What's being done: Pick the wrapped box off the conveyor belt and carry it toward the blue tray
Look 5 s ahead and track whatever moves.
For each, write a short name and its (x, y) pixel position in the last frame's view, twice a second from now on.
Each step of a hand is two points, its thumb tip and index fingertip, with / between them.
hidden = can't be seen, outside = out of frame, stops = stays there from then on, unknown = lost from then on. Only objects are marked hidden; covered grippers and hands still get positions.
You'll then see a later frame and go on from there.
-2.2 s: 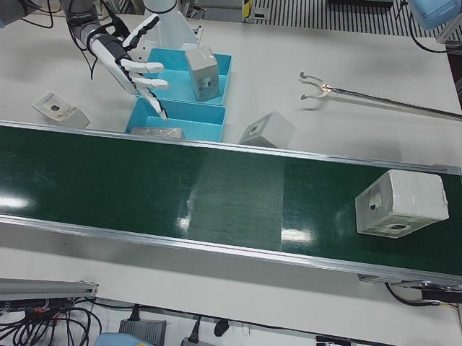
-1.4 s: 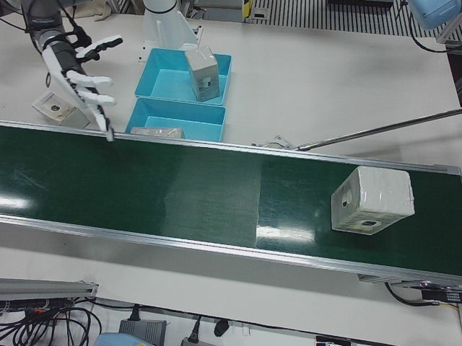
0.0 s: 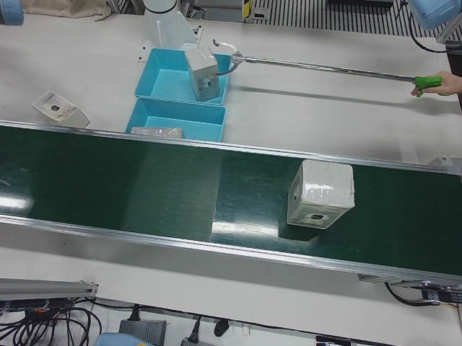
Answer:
large wrapped white box: (320, 195) (305, 192) (290, 190) (267, 188) (246, 186) (235, 184) (220, 183) (201, 180) (181, 178) (163, 176) (146, 174)
small white box: (202, 74) (288, 96) (375, 119) (410, 140) (439, 157) stops
small white box: (157, 138) (157, 138) (157, 138) (157, 138) (161, 134) (185, 115) (240, 111) (319, 120) (398, 129) (435, 133) (435, 133)
small white box: (61, 112) (61, 112) (61, 112) (61, 112) (61, 112) (61, 112) (61, 112) (61, 112) (61, 112) (62, 111) (114, 110)
metal reacher tool with green handle: (336, 70) (373, 63) (411, 56) (357, 89) (314, 114) (337, 95) (325, 86) (285, 86) (246, 85) (205, 94) (177, 105)
hand, human hand on the right: (426, 77)/(412, 94) outside outside outside (418, 97)/(417, 117) (440, 83)/(438, 104) (427, 76)/(425, 97) (388, 74)/(384, 95) (349, 72)/(343, 93) (299, 84)/(293, 103) (260, 101)/(256, 118)

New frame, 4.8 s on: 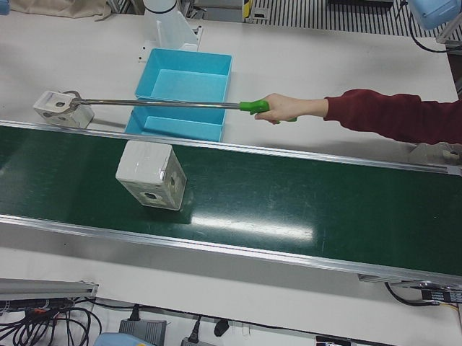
large wrapped white box: (152, 175) (135, 173) (118, 171) (102, 169) (87, 168) (73, 166) (56, 164) (38, 162) (26, 160) (16, 158) (31, 128)
small white box: (437, 158) (437, 158) (437, 158) (437, 158) (437, 158) (437, 159) (445, 157) (454, 154) stops
small white box: (435, 133) (436, 134) (436, 135) (437, 136) (437, 136) (437, 136) (443, 136) (450, 135) stops
small white box: (64, 110) (219, 110) (374, 109) (438, 110) (437, 113) (436, 115) (442, 115) (449, 114) stops
metal reacher tool with green handle: (177, 105) hidden hidden hidden hidden (370, 84) stops
left hand, white five-fingered robot hand: outside outside outside outside outside outside outside outside outside (12, 118)/(5, 202) (21, 90)/(22, 166)

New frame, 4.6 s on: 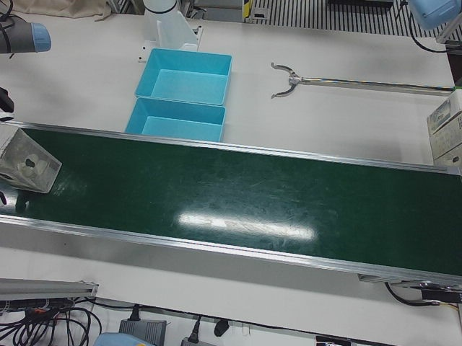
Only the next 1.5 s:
large wrapped white box: (14, 157) (38, 117) (62, 76) (82, 43)
left hand, white five-fingered robot hand: (12, 118)/(5, 202) (25, 80)/(28, 153) (37, 42)/(52, 104) (48, 10)/(71, 64)

